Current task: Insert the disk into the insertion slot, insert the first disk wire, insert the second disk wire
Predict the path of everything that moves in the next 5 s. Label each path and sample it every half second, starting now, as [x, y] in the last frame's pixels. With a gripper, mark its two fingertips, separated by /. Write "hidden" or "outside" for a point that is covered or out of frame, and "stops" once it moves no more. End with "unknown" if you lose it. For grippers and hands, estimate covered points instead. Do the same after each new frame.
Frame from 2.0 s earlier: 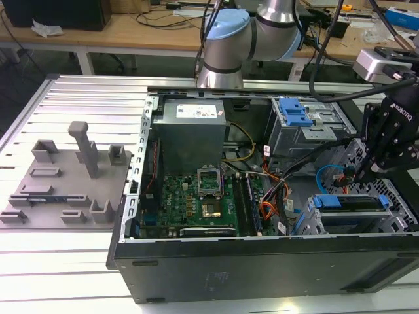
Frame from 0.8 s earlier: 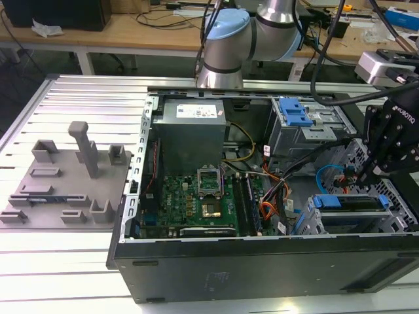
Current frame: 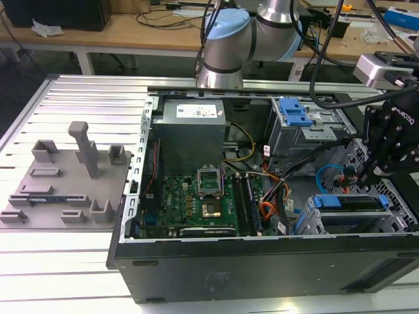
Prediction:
gripper: [367, 178]/[369, 181] [367, 178]/[369, 181] [368, 179]/[370, 183] [368, 180]/[370, 183] [368, 180]/[370, 184] [369, 182]/[371, 185] [370, 184]/[372, 188] [370, 186]/[372, 189] stops

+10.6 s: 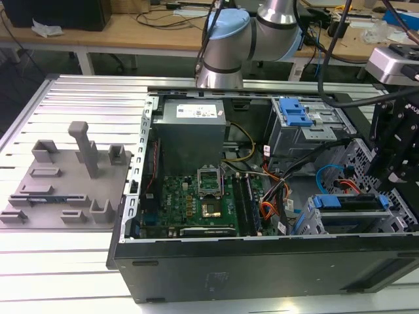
gripper: [374, 175]/[384, 188] [374, 175]/[384, 189] [374, 175]/[384, 189] [374, 174]/[384, 188] [368, 170]/[379, 182] [361, 164]/[371, 175] [356, 159]/[367, 168] [351, 161]/[362, 170] [342, 162]/[353, 171] [347, 163]/[359, 173] [343, 164]/[354, 174]

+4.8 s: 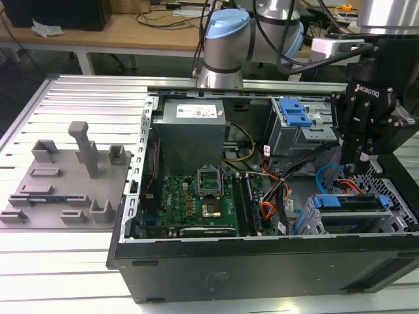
gripper: [345, 164]/[357, 173] [343, 165]/[354, 175] [343, 166]/[355, 175] [344, 166]/[356, 176] [343, 166]/[354, 176] [343, 167]/[354, 176] [345, 169]/[352, 175] [347, 171]/[350, 173] [347, 171]/[350, 173] [344, 167]/[346, 170] [345, 167]/[348, 169]

